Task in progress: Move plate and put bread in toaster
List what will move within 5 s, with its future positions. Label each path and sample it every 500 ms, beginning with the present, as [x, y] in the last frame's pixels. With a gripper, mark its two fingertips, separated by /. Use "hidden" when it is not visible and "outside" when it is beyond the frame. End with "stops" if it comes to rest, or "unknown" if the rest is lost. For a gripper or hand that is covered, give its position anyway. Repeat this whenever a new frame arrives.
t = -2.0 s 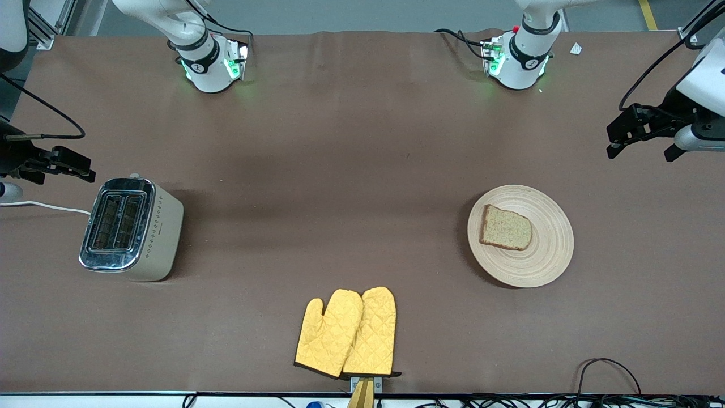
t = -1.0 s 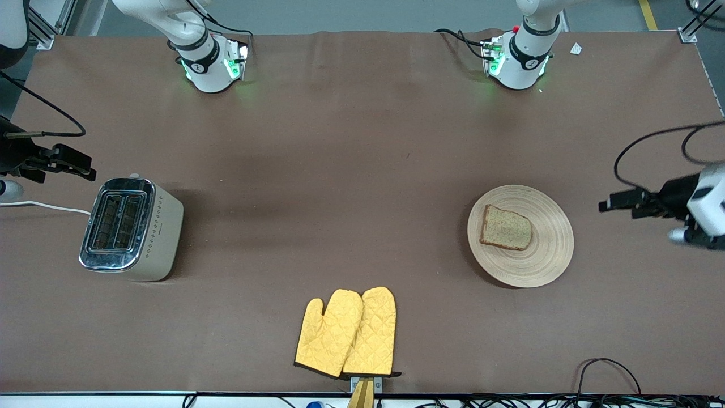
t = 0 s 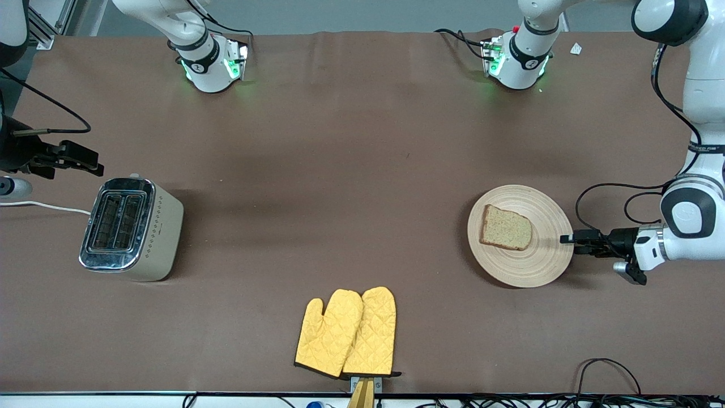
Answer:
round wooden plate: [520, 236] [520, 236] [514, 232] [453, 231] [365, 226] [318, 226] [310, 228] stops
slice of bread: [505, 228] [505, 228] [499, 224] [438, 222] [352, 217] [307, 219] [300, 222] stops
robot's left gripper: [561, 240]/[575, 250] [558, 242]/[562, 247] [556, 244]/[558, 247] [508, 249]/[509, 250] [401, 242]/[402, 243] [353, 239]/[355, 240] [345, 243]/[352, 246] [392, 262]/[410, 271] [479, 263]/[500, 275] [535, 256]/[569, 276] [568, 231]/[614, 245]
robot's right gripper: [56, 175]/[101, 172] [87, 181]/[131, 174] [179, 214]/[209, 219] [225, 227]/[255, 233] [242, 224]/[271, 232] [250, 211]/[278, 226] [272, 207]/[298, 221] [269, 209]/[294, 222] [271, 210]/[293, 221] [279, 215]/[293, 221] [286, 218]/[289, 219]

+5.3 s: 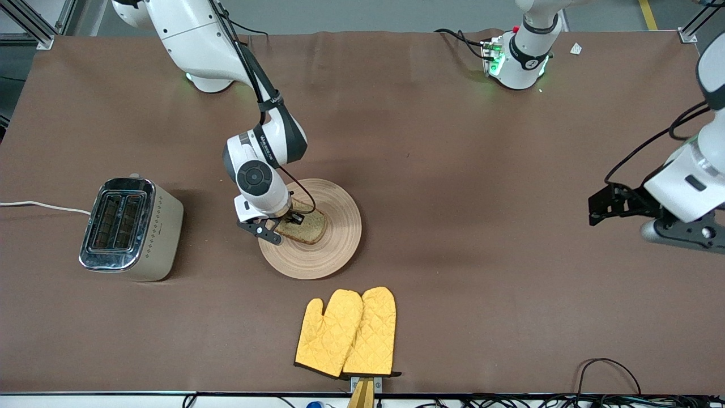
slice of bread: [299, 222] [295, 219] [282, 217] [217, 210] [148, 201] [115, 204] [112, 214] [117, 222] stops
robot's left gripper: [593, 221]/[644, 230] [598, 190]/[651, 196] [597, 161]/[647, 163] [600, 152]/[650, 153] [598, 157]/[647, 158] stops
robot's right gripper: [286, 218]/[288, 219] [284, 212]/[286, 213] [267, 210]/[269, 211] [208, 210]/[211, 211] [131, 197]/[134, 198] [90, 202]/[92, 203] [99, 213]/[102, 214] [99, 221]/[117, 228] [93, 210]/[135, 228] [52, 179]/[105, 194] outside/[45, 179]

